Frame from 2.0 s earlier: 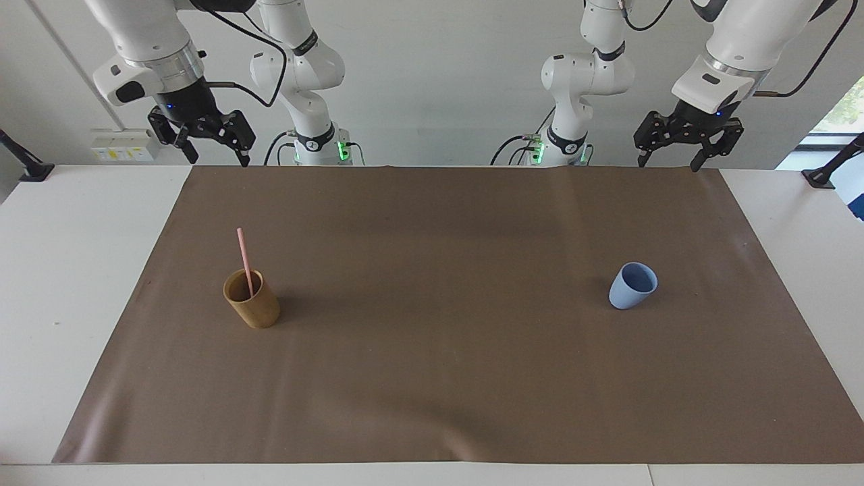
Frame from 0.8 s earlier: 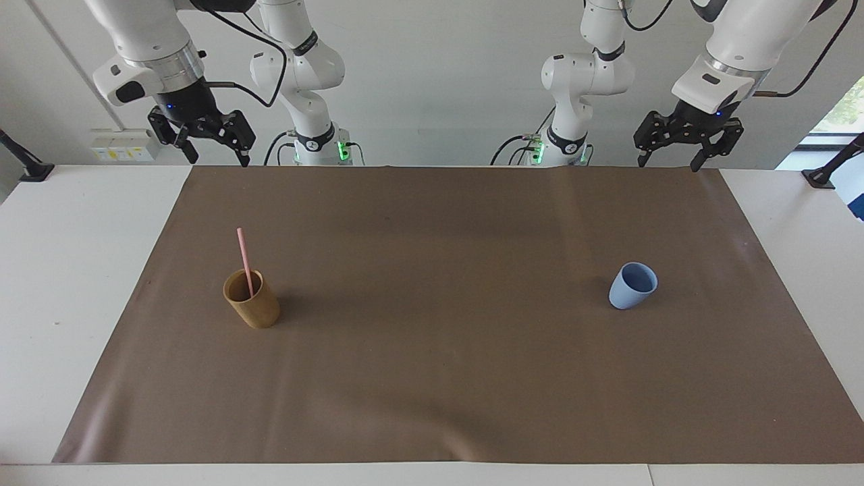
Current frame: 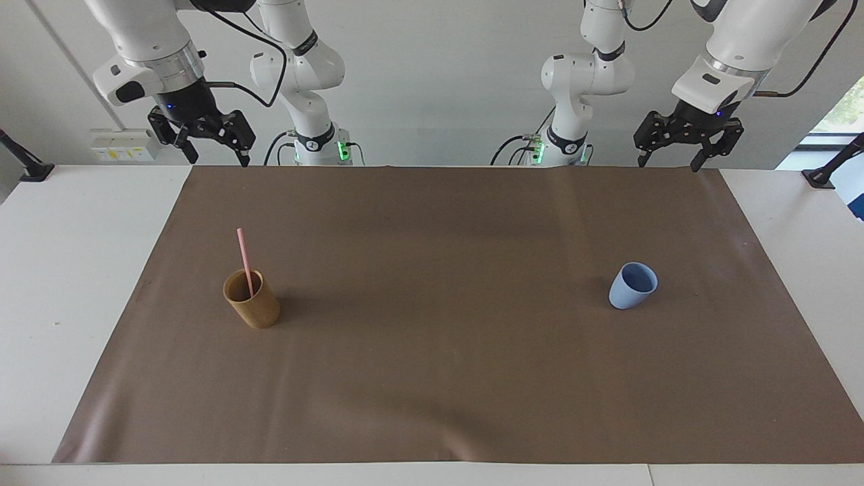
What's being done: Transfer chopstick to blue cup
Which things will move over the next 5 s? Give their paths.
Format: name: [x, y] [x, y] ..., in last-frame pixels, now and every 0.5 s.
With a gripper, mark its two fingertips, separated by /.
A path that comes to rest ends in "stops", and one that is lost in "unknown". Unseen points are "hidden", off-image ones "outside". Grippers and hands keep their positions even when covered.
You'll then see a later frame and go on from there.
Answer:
blue cup: [632, 286] [632, 286] [632, 286] [632, 286] [632, 286] [632, 286] [632, 286] [632, 286] [621, 283] [573, 274] [510, 262]
robot's left gripper: [645, 163]/[694, 167] [645, 164]/[694, 167] [645, 164]/[695, 168] [670, 186]/[720, 187] [673, 250]/[718, 249] [652, 276]/[691, 275] [642, 292]/[679, 290] [639, 291]/[662, 290] [636, 285]/[637, 285] [582, 279]/[583, 279] [515, 266]/[517, 266]

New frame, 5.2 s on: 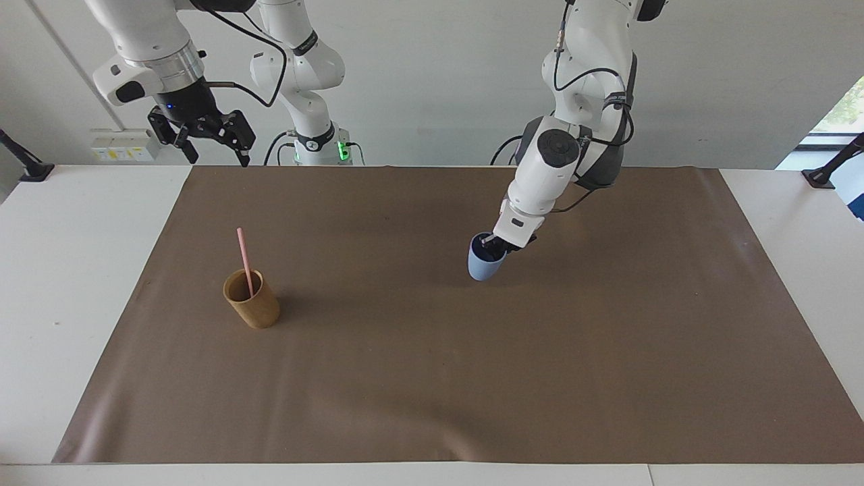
blue cup: [486, 257] [460, 247] stops
robot's left gripper: [496, 260]/[498, 260] [470, 249]/[472, 248] [466, 251]/[477, 247] [465, 247]/[494, 238] [523, 218]/[564, 214] [581, 197]/[627, 203] [610, 159]/[660, 169] [636, 161]/[684, 169] [643, 172]/[694, 180] [648, 174]/[697, 177] [653, 170]/[701, 172]
robot's right gripper: [197, 160]/[245, 163] [197, 160]/[245, 163] [197, 160]/[245, 163] [197, 160]/[245, 163] [197, 160]/[245, 163] [197, 160]/[245, 163] [197, 160]/[245, 163] [197, 160]/[245, 163] [197, 156]/[244, 159] [197, 195]/[242, 195] [219, 234]/[261, 234]

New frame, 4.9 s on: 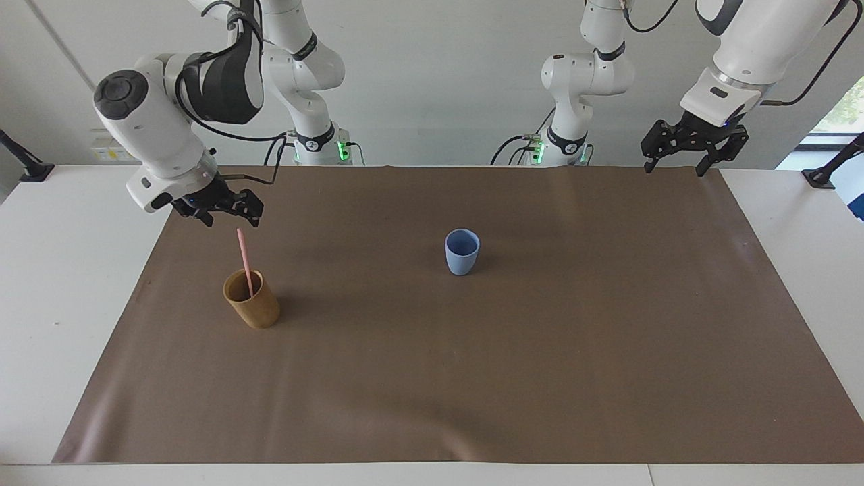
pink chopstick: [247, 274] [247, 274] [247, 274] [247, 273] [246, 262] [240, 226] [305, 209] [394, 199] [461, 196] [466, 211] [464, 226]
robot's left gripper: [651, 170]/[699, 172] [653, 170]/[700, 172] [655, 170]/[703, 172] [660, 174]/[708, 176] [668, 171]/[715, 172] stops
robot's right gripper: [214, 225]/[256, 225] [225, 243]/[266, 241] [237, 245]/[257, 244] [244, 245]/[248, 245] [241, 231]/[244, 231] [230, 186]/[233, 186] [308, 168]/[311, 169] [403, 160]/[407, 160] [474, 158]/[477, 159] [475, 171]/[478, 172] [472, 194]/[474, 195]

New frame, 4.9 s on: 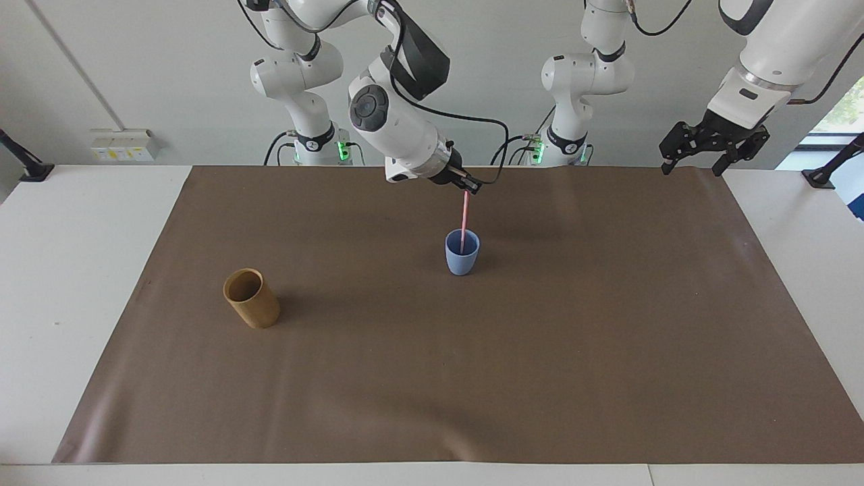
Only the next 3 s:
robot's right gripper: [474, 188]/[477, 190] [465, 193]/[481, 204] [419, 205]/[450, 219] [336, 228]/[379, 233] [266, 194]/[313, 199] [222, 167]/[270, 174] [184, 164]/[233, 168]

